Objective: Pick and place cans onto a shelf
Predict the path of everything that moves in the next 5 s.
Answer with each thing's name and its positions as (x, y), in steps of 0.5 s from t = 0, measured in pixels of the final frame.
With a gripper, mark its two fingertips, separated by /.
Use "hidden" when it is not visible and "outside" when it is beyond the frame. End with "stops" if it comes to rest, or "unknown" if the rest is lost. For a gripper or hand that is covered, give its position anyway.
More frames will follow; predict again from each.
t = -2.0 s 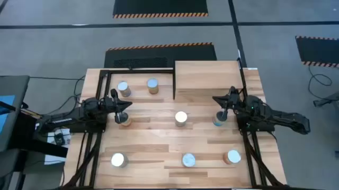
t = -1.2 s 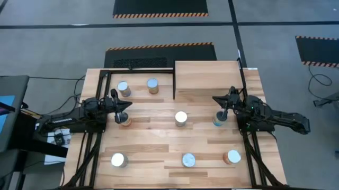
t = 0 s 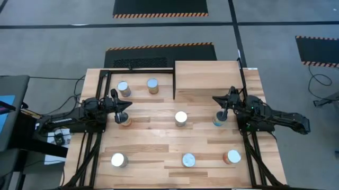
teal-labelled can: (220, 119) (220, 119) (220, 119) (220, 119) hidden hidden hidden (203, 111) (214, 79) (228, 63) (232, 59)
robot's right gripper: (212, 98)/(212, 97) (221, 92)/(221, 91) (207, 99)/(207, 98) (209, 111)/(209, 110) (216, 119)/(218, 117) (216, 119)/(220, 115) (216, 116)/(217, 115) (206, 111)/(206, 111) (217, 76)/(218, 76) (228, 60)/(228, 60) (229, 59)/(230, 59)

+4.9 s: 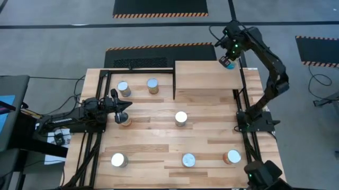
robot's right gripper: (229, 59)/(229, 59) (229, 59)/(230, 59) (228, 57)/(231, 54) (220, 56)/(221, 55) (202, 79)/(202, 79) (189, 91)/(190, 90) (184, 90)/(184, 90) (183, 89)/(183, 89) (181, 92)/(181, 91) stops

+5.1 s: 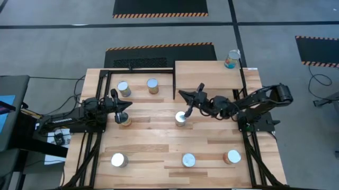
orange-labelled can: (124, 119) (124, 119) (124, 119) (124, 119) (124, 119) (124, 119) (124, 119) (124, 119) (126, 119) (137, 112) (167, 94)
robot's left gripper: (132, 103)/(132, 103) (132, 103)/(132, 103) (132, 103)/(132, 103) (132, 103)/(132, 103) (132, 103)/(132, 103) (134, 106)/(134, 106) (130, 114)/(130, 115) (127, 118)/(128, 122) (126, 120)/(126, 120) (133, 114)/(133, 114) (162, 94)/(162, 94)
robot's right gripper: (179, 92)/(179, 92) (172, 97)/(172, 97) (172, 108)/(172, 108) (178, 129)/(178, 129) (193, 117)/(193, 117) (197, 112)/(197, 112) stops

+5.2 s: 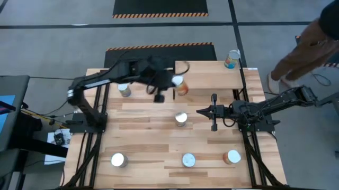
orange-labelled can: (180, 85) (190, 79) (192, 78) (191, 78) (191, 78) (191, 78) (192, 77) (192, 77) (193, 76) (210, 62) (215, 60)
robot's left gripper: (175, 85)/(175, 85) (187, 79)/(187, 79) (190, 77)/(190, 78) (185, 70)/(185, 71) (173, 83)/(173, 83) (154, 95)/(154, 95) stops
robot's right gripper: (197, 112)/(197, 111) (196, 112)/(196, 112) (196, 112)/(196, 112) (196, 113)/(196, 112) (195, 108)/(195, 108) (194, 90)/(195, 86) (191, 80)/(192, 74) (192, 79)/(192, 76) (193, 76)/(193, 76) (209, 64)/(209, 64) (214, 59)/(214, 59)

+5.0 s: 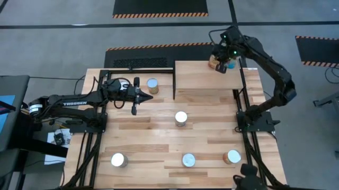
robot's left gripper: (153, 97)/(153, 97) (153, 97)/(153, 97) (153, 97)/(153, 97) (153, 97)/(153, 97) (153, 97)/(153, 97) (153, 101)/(153, 101) (147, 101)/(147, 101) (130, 97)/(130, 98) (124, 90)/(126, 94) (124, 87)/(125, 91) (125, 88)/(125, 89)
robot's right gripper: (214, 59)/(214, 59) (215, 60)/(215, 60) (215, 59)/(215, 59) (215, 60)/(215, 58) (214, 59)/(214, 57) (208, 62)/(208, 62) (204, 86)/(204, 86) (206, 99)/(206, 99) (203, 105)/(203, 105) stops

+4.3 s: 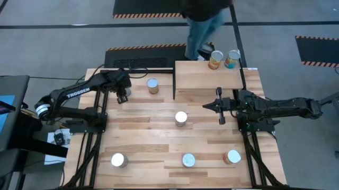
blue-labelled can: (124, 89) (127, 86) (129, 82) (160, 73) (179, 70) (190, 71) stops
robot's left gripper: (123, 87)/(125, 91) (125, 87)/(125, 90) (127, 83)/(127, 83) (150, 68)/(150, 68) (182, 71)/(182, 71) (190, 71)/(190, 71) (187, 73)/(187, 73) (187, 71)/(187, 74) (181, 71)/(181, 72) (181, 78)/(181, 78) (163, 85)/(163, 85)
robot's right gripper: (203, 107)/(203, 106) (203, 107)/(203, 106) (203, 106)/(203, 106) (203, 106)/(203, 106) (203, 106)/(203, 106) (203, 106)/(203, 106) (203, 106)/(203, 106) (203, 107)/(203, 106) (203, 107)/(203, 106) (200, 99)/(200, 99) (190, 84)/(191, 82)

